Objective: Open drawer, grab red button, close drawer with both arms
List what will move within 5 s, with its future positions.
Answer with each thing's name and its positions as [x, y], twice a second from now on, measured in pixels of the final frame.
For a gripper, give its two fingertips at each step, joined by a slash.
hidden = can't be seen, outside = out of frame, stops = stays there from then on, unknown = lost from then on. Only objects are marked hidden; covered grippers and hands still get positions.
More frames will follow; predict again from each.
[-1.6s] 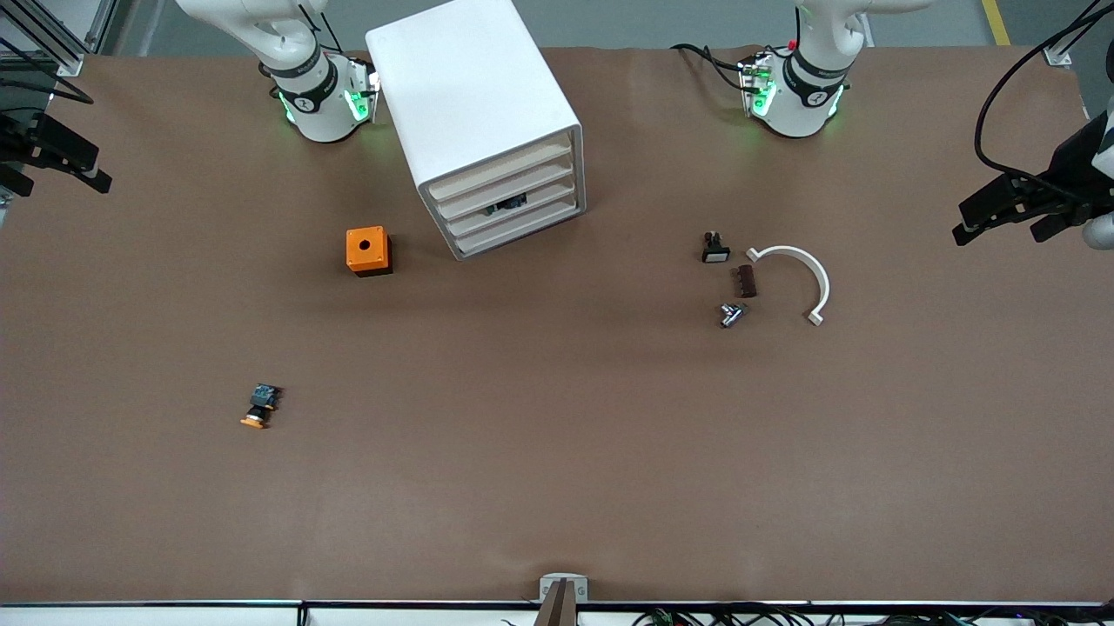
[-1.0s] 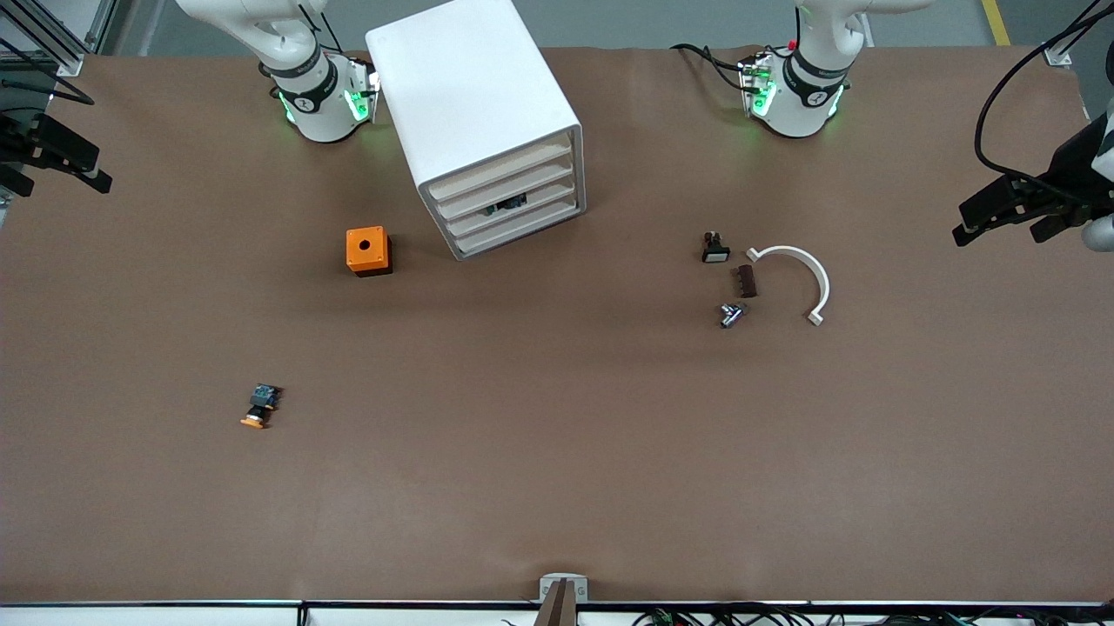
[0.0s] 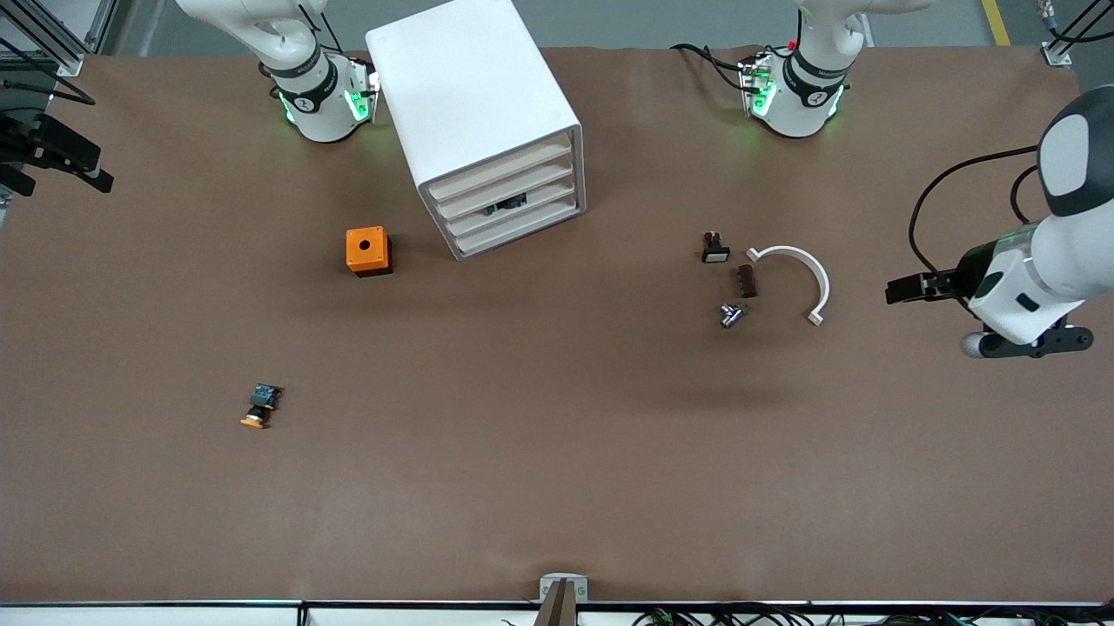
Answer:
white drawer: [486, 143] [486, 143] [486, 143] [486, 143] [486, 143] [486, 143] [486, 143] [486, 143] [486, 143] [487, 146] [502, 176]
robot's left gripper: [889, 298]/[948, 292] [778, 313]/[828, 289] [653, 316]/[683, 270] [592, 289]/[600, 240] [572, 241]/[572, 203] [562, 206]/[562, 186] [554, 192]/[553, 175] [547, 176]/[546, 162] [545, 166]/[545, 161] [546, 166]/[545, 162] [556, 191]/[556, 188]

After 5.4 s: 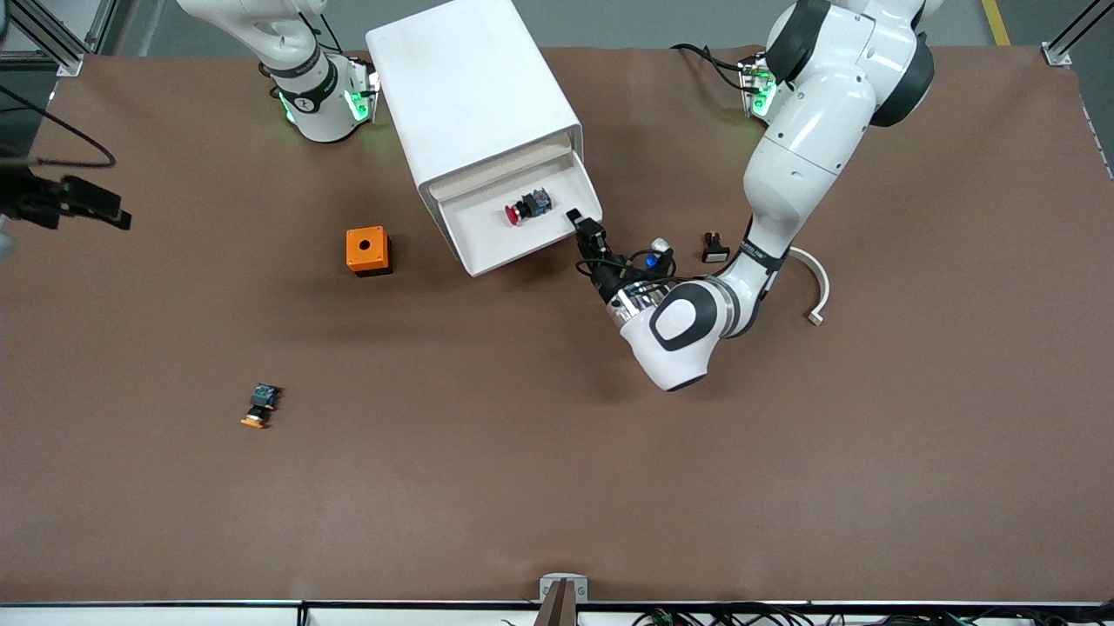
red push button: [529, 207] [531, 213] [533, 219] [533, 219] [533, 219] [533, 219] [533, 219] [533, 219] [521, 227] [421, 299] [327, 367]
robot's left gripper: [570, 214]/[570, 210] [578, 232]/[578, 225] [583, 270]/[593, 239] [592, 313]/[612, 271] [589, 345]/[617, 303] [594, 361]/[627, 322] [593, 361]/[626, 322] [593, 360]/[626, 321] [595, 359]/[629, 321] [589, 354]/[627, 320] [548, 336]/[592, 311]
robot's right gripper: [60, 225]/[127, 225] [101, 254]/[163, 261] [251, 218]/[304, 249] [417, 198]/[455, 238] [479, 193]/[510, 234] [508, 201]/[536, 241] [521, 198]/[549, 237] [530, 201]/[551, 231] [533, 212]/[546, 228] [435, 270]/[455, 284] [316, 354]/[339, 360]

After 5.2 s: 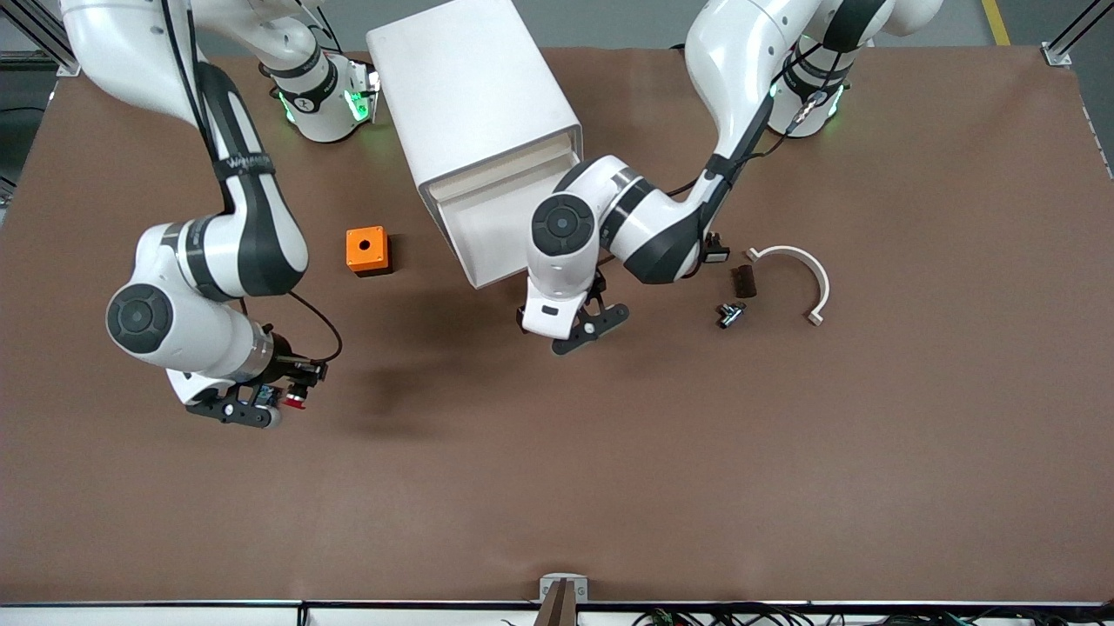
white drawer: [519, 210] [517, 206] [510, 191] [498, 167] [489, 149] stops
red push button: [298, 389] [306, 404] [314, 407] stops
robot's left gripper: [538, 325]/[582, 301] [518, 293]/[560, 271] [499, 268]/[541, 246] [483, 240]/[524, 217] [480, 227]/[518, 202] [482, 232]/[520, 206] [538, 300]/[579, 268] [689, 335]/[734, 300] [803, 327]/[858, 304] [902, 298]/[963, 285] [932, 242]/[993, 236]
robot's right gripper: [299, 372]/[321, 376] [307, 391]/[328, 394] [311, 394]/[331, 396] [311, 395]/[330, 398] [299, 397]/[340, 402] [266, 373]/[316, 378] [186, 316]/[246, 320] [95, 277]/[161, 276] [66, 275]/[136, 274] [55, 270]/[126, 272] [29, 237]/[103, 238]

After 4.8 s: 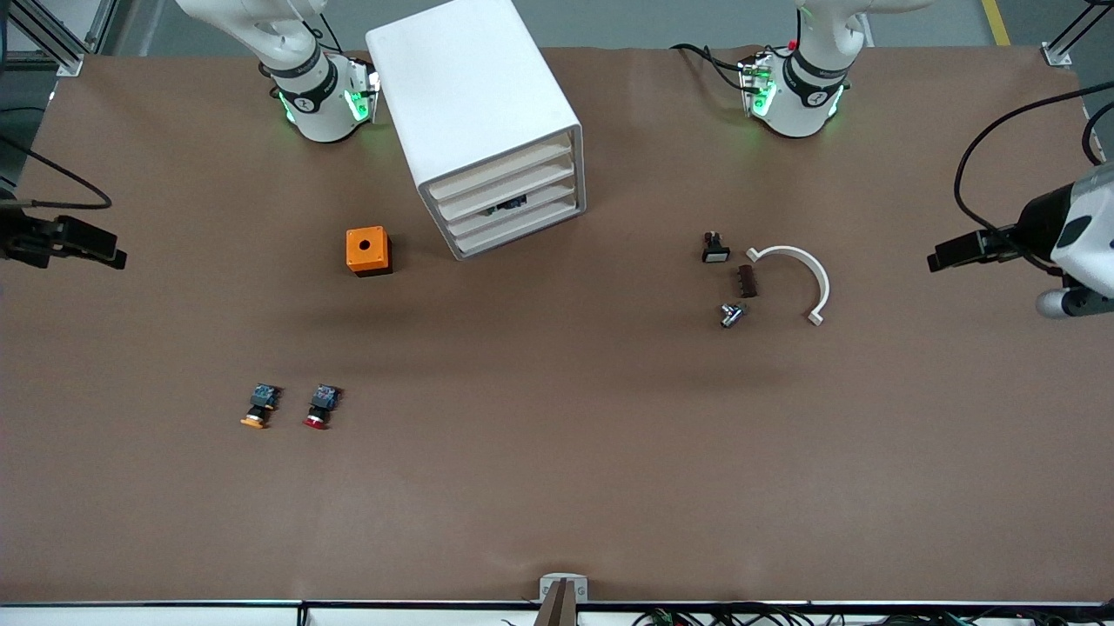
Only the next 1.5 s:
robot's left gripper: [932, 263]/[994, 254] [921, 227]/[980, 221] [962, 232]/[1027, 227] [964, 269]/[1032, 265]
robot's right gripper: [49, 262]/[121, 262] [18, 191]/[92, 191] [22, 181]/[97, 180] [23, 182]/[98, 182]

